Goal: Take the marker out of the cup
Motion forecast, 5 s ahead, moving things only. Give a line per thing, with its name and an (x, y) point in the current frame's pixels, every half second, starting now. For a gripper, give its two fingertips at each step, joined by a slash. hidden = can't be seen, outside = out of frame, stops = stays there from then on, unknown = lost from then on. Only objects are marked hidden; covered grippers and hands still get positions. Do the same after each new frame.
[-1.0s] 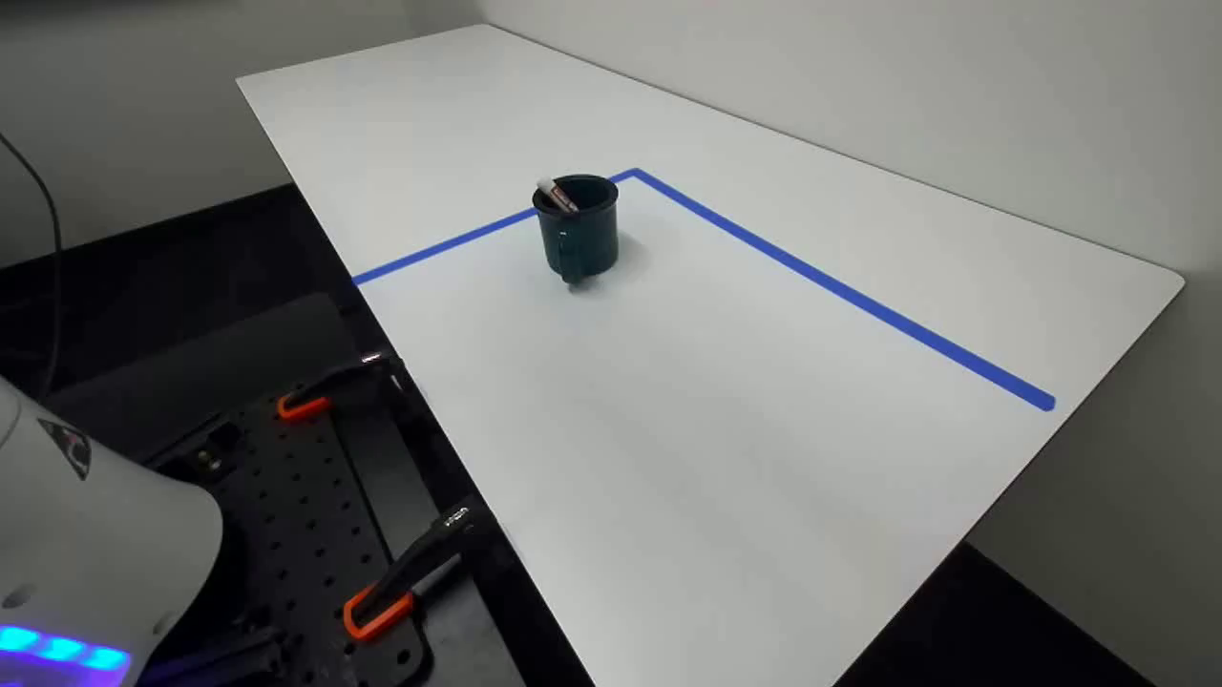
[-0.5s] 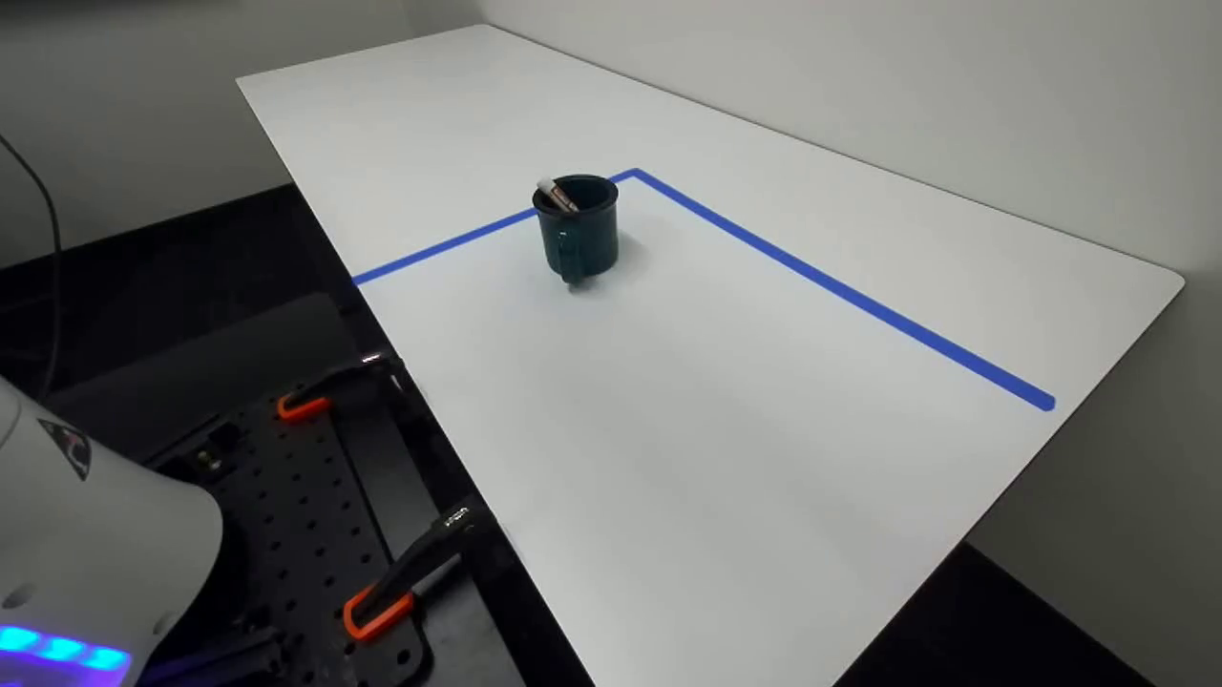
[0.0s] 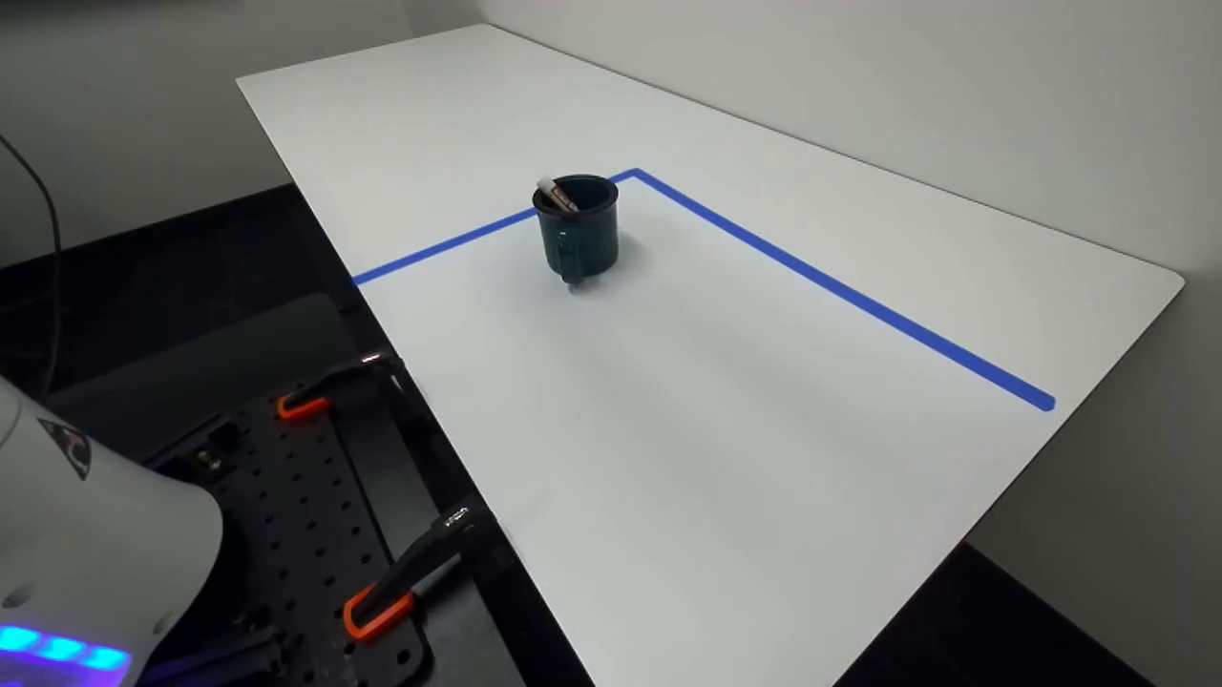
gripper: outside outside (515, 92)/(504, 43) (563, 142)/(561, 96) (580, 181)/(586, 139) (578, 200)/(589, 160) (568, 213)/(577, 182) (570, 208)/(576, 186) (578, 191)/(585, 166) stops

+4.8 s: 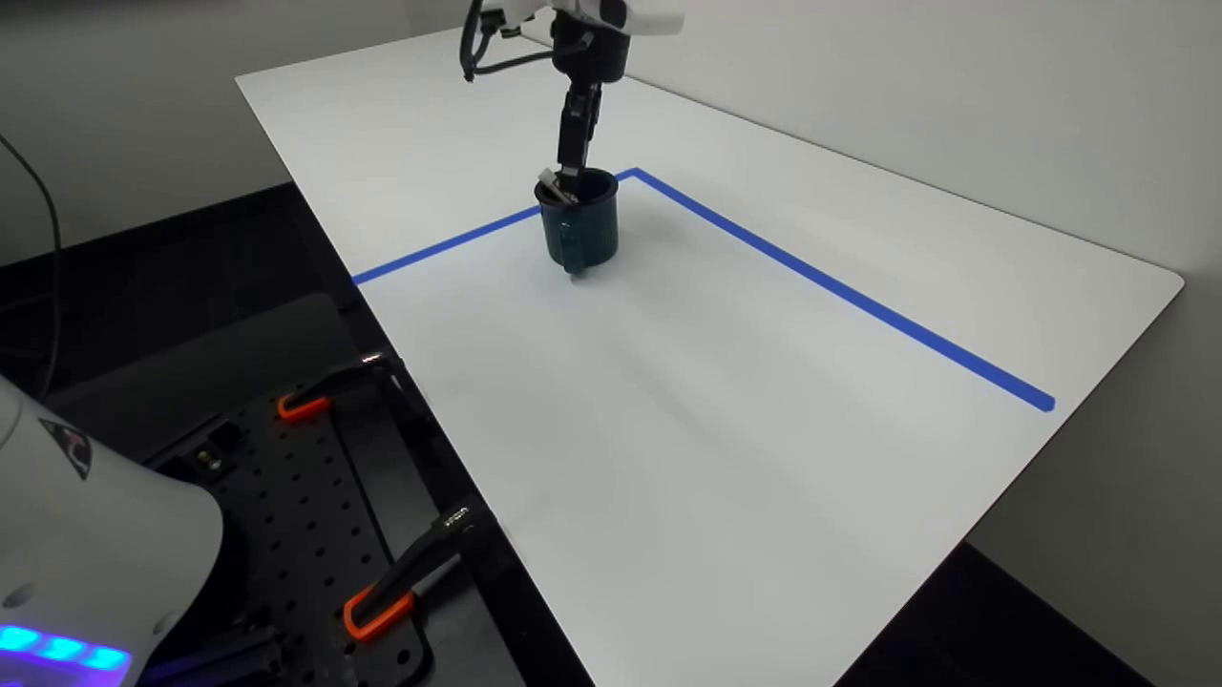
marker with orange cap: (577, 206) (577, 206) (577, 206) (576, 206) (575, 206) (572, 164) (584, 137) (613, 135) (667, 208) (662, 268) (661, 270)
gripper: (570, 191)/(576, 168) (572, 195)/(578, 172) (571, 208)/(576, 187) (570, 214)/(573, 201) (571, 211)/(573, 204) (571, 173)/(573, 167) (546, 108)/(548, 102) (608, 133)/(612, 128) (668, 212)/(675, 207) (652, 267)/(661, 262) (655, 262)/(668, 255)

